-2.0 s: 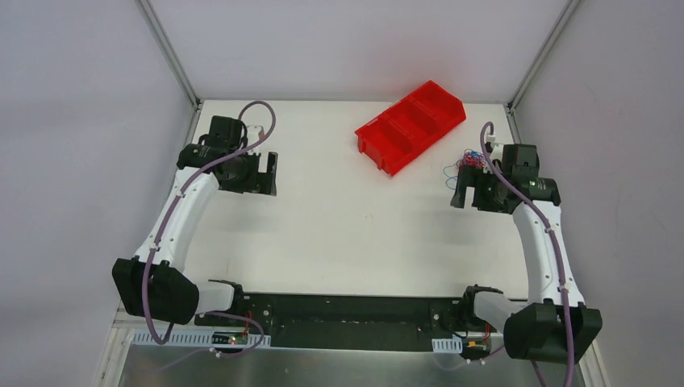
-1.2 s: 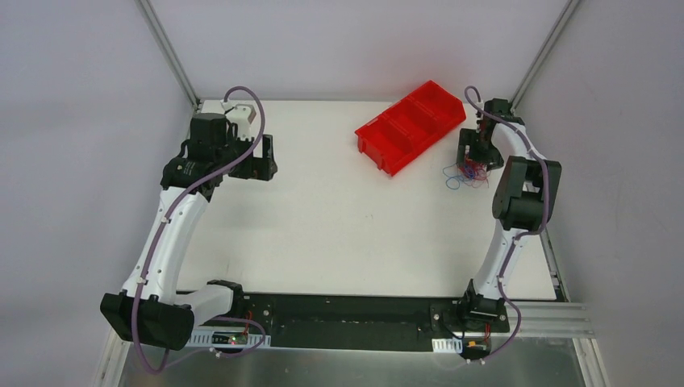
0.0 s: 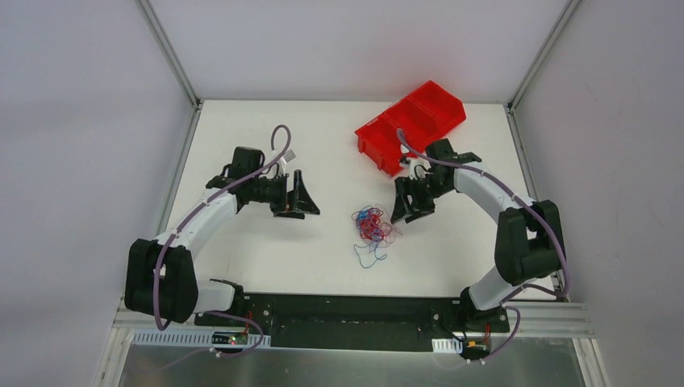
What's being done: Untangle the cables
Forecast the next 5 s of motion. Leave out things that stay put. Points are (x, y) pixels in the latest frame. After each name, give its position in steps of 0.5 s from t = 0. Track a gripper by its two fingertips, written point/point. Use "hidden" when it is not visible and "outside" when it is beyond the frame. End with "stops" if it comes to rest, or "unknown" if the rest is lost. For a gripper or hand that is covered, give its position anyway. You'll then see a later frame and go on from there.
red cable bundle: (375, 226) (375, 226) (375, 226) (375, 211) (348, 201) (344, 208) (358, 211) (356, 210) (356, 212) (356, 211) (394, 184)
thin blue cable: (367, 224) (368, 226) (369, 226) (341, 195) (275, 187) (261, 197) (302, 214) (315, 217) (316, 218) (320, 219) (289, 194)
thin blue cable: (368, 235) (369, 233) (369, 233) (347, 209) (284, 197) (273, 206) (308, 217) (318, 218) (319, 219) (324, 221) (308, 193)
thin blue cable: (369, 233) (370, 232) (370, 232) (350, 212) (290, 199) (278, 208) (311, 217) (322, 218) (322, 219) (327, 221) (324, 193)
robot's left gripper: (305, 215)/(320, 211) (346, 221)/(358, 217) (364, 216)/(365, 216) (326, 187)/(327, 187) (257, 185)/(258, 185) (241, 196)/(241, 196) (283, 189)/(287, 187) (284, 203)/(292, 196) (312, 212)/(322, 204) (330, 211)/(331, 210) (264, 190)/(265, 189)
robot's right gripper: (392, 221)/(405, 220) (384, 215)/(397, 216) (375, 222)/(382, 222) (404, 212)/(404, 212) (449, 207)/(449, 207) (468, 205)/(468, 205) (449, 185)/(452, 185) (385, 204)/(404, 200) (333, 212)/(353, 207) (339, 210)/(339, 210) (398, 178)/(398, 178)

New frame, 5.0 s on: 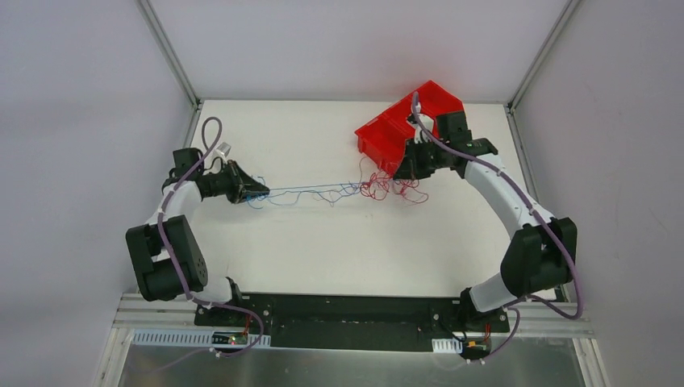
red cable bundle: (391, 184) (433, 191) (415, 207) (397, 217) (390, 220) stops
thin blue cable: (291, 193) (257, 196) (277, 193) (320, 217) (339, 229) (339, 229) (338, 224) (338, 219) (342, 218) (346, 217) (343, 207)
thin blue cable: (309, 192) (296, 206) (309, 206) (343, 233) (358, 246) (358, 246) (360, 238) (356, 226) (355, 224) (355, 221) (360, 219)
thin blue cable: (324, 192) (327, 207) (338, 212) (353, 231) (360, 239) (360, 239) (361, 234) (358, 225) stops
robot's left gripper: (265, 189)/(266, 188) (206, 197)/(206, 196) (248, 177)/(248, 177) (274, 195)/(284, 186) (294, 219)/(301, 213) (294, 216)/(301, 208) (290, 211)/(298, 203) (303, 182)/(311, 194) (344, 214)/(344, 227) (348, 218)/(348, 219) (329, 193)/(330, 194)
robot's right gripper: (397, 177)/(397, 177) (452, 182)/(452, 182) (420, 191)/(422, 191) (394, 194)/(413, 187) (368, 246)/(377, 238) (356, 269)/(360, 256) (359, 249)/(359, 249) (351, 220)/(351, 220) (349, 226)/(349, 226) (351, 228)/(351, 228) (371, 222)/(372, 220)

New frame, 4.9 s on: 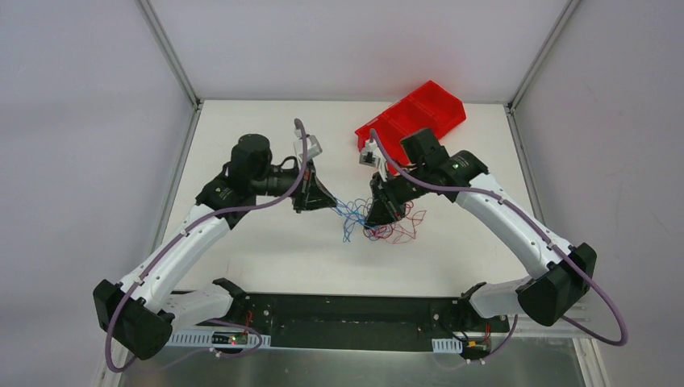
thin blue cable: (348, 214) (322, 180) (287, 159) (347, 178) (370, 185) (419, 121) (436, 99) (439, 99) (437, 106) stops
thin blue cable: (358, 219) (368, 219) (382, 227) (378, 245) (378, 246) (378, 246) (378, 246) (378, 246) (378, 246) (379, 246) (382, 251)
thin blue cable: (360, 220) (364, 220) (374, 225) (373, 240) stops
robot's left gripper: (337, 201)/(337, 201) (301, 169)/(301, 169) (270, 145)/(271, 145) (330, 157)/(330, 157) (356, 161)/(356, 161) (313, 137)/(326, 130) (310, 146)/(326, 143) (307, 153)/(323, 150) (315, 194)/(329, 191) (348, 243)/(353, 244) (365, 249)/(370, 264)
robot's right gripper: (365, 226)/(366, 225) (387, 218)/(388, 217) (405, 229)/(408, 225) (372, 186)/(384, 167) (352, 177)/(355, 172) (401, 119)/(401, 119) (441, 70)/(441, 70) (431, 74)/(441, 73) (423, 109)/(439, 105) (396, 225)/(405, 223) (384, 220)/(390, 221)

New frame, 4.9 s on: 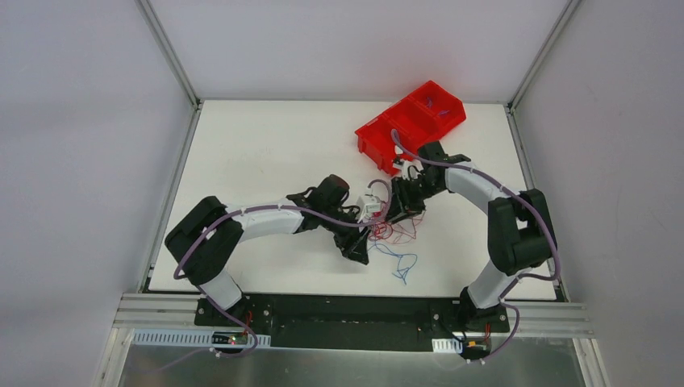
thin blue cable: (382, 250) (389, 260) (349, 125) (344, 116) (348, 134) (352, 153) (361, 169) (392, 131) (420, 101) (426, 99) (434, 92)
robot's left gripper: (363, 249)/(369, 262) (371, 256)/(371, 256) (338, 119)/(338, 119) (330, 93)/(330, 93) (355, 141)/(355, 142) (368, 143)/(368, 143) (372, 136)/(372, 136) (344, 125)/(357, 118) (324, 131)/(341, 129) (321, 133)/(339, 129) (323, 136)/(340, 131)
robot's right gripper: (385, 221)/(391, 221) (381, 222)/(386, 222) (384, 222)/(389, 222) (380, 210)/(395, 208) (381, 153)/(402, 129) (355, 178)/(364, 153) (343, 160)/(354, 144) (382, 121)/(382, 121) (422, 83)/(422, 83) (418, 94)/(418, 94) (448, 64)/(448, 64)

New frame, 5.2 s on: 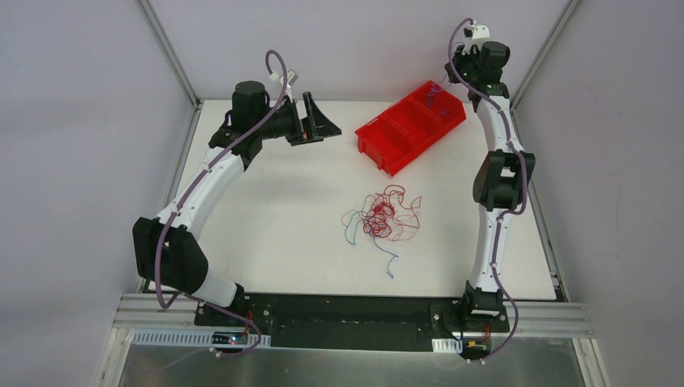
thin blue cable: (438, 89) (435, 103) stops
thin blue cable: (371, 239) (371, 239) (371, 239) (371, 239) (371, 239) (371, 239) (363, 221) (342, 156) (328, 104) stops
robot's left gripper: (323, 136)/(340, 131) (324, 139)/(341, 132) (323, 140)/(340, 133) (315, 173)/(332, 170) (346, 226)/(355, 231) (354, 220)/(362, 225) (354, 222)/(354, 223) (313, 92)/(313, 93) (298, 45)/(299, 46) (300, 43)/(300, 43) (299, 52)/(299, 52)
robot's right gripper: (447, 66)/(447, 66) (445, 87)/(445, 87) (431, 90)/(449, 88) (436, 72)/(461, 67) (397, 199)/(407, 200) (386, 213)/(390, 214) (385, 219)/(387, 219) (388, 216)/(390, 216) (387, 213)/(398, 212) (362, 179)/(377, 163) (346, 181)/(346, 181)

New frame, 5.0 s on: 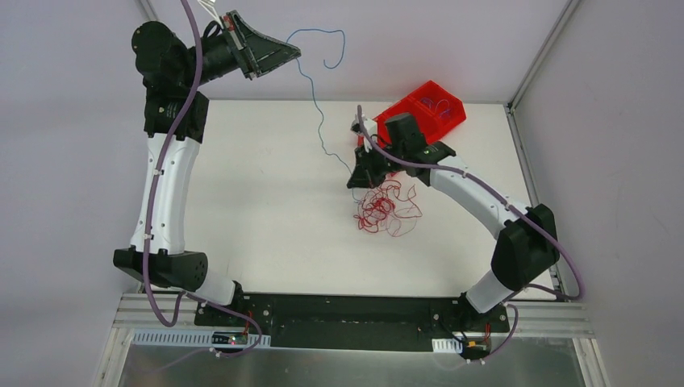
thin blue cable: (326, 104) (336, 146) (345, 179) (347, 177) (346, 169) (348, 160) (345, 162) (345, 184) (346, 223) stops
robot's left gripper: (299, 47)/(299, 48) (317, 134)/(317, 134) (341, 167)/(341, 167) (347, 154)/(347, 154) (350, 143)/(351, 143) (349, 140)/(349, 139) (346, 140)/(346, 139) (326, 152)/(337, 155) (338, 183)/(333, 224) (356, 227)/(354, 233) (356, 219)/(356, 220)
robot's right gripper: (347, 185)/(347, 185) (354, 142)/(354, 142) (346, 170)/(346, 170) (343, 173)/(343, 172) (333, 163)/(336, 160) (335, 162)/(343, 159) (341, 155)/(341, 155) (351, 171)/(351, 171) (353, 224)/(353, 224) (353, 231)/(353, 231) (363, 224)/(365, 203)

